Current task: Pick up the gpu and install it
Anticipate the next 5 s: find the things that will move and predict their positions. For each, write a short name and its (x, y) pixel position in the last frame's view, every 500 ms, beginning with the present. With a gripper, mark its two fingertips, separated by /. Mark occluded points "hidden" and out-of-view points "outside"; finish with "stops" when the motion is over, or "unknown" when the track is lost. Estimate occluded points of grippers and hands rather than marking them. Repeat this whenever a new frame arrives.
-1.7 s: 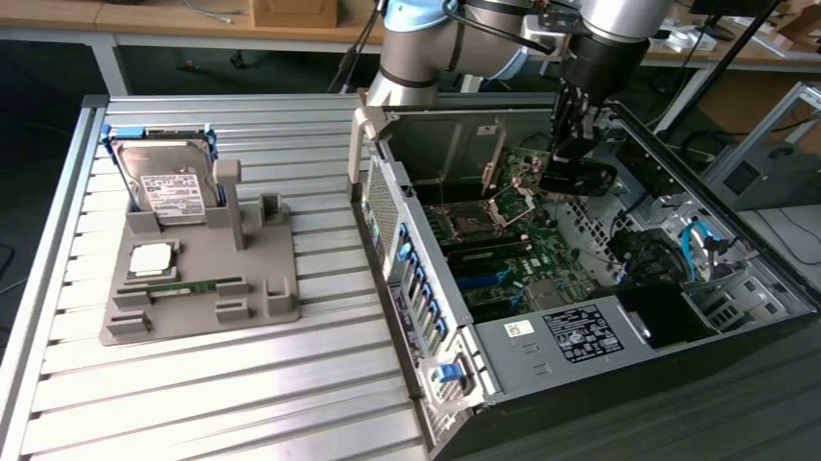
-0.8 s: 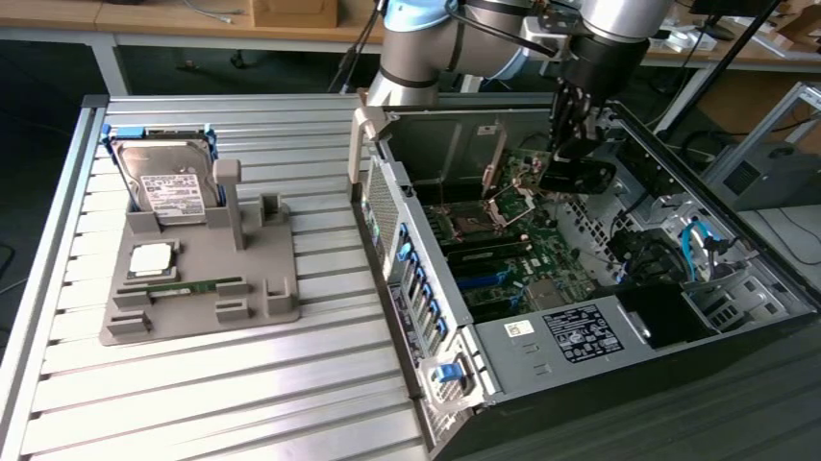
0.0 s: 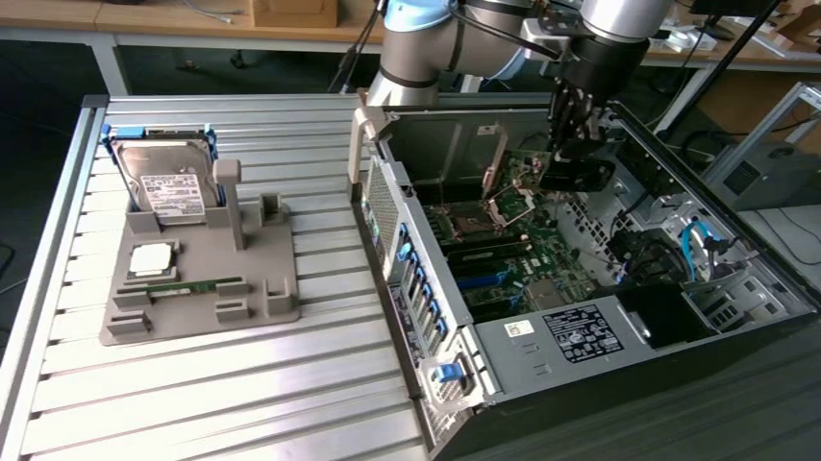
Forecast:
graphics card: (549, 172) (549, 171) (549, 170) (546, 172) (542, 174) (538, 176) (536, 177) stops
gripper: (550, 160)/(553, 169) (550, 160)/(554, 169) (550, 160)/(554, 169) (549, 160)/(554, 168) (548, 159)/(554, 168) (535, 161)/(541, 170) (536, 167)/(542, 176) stops

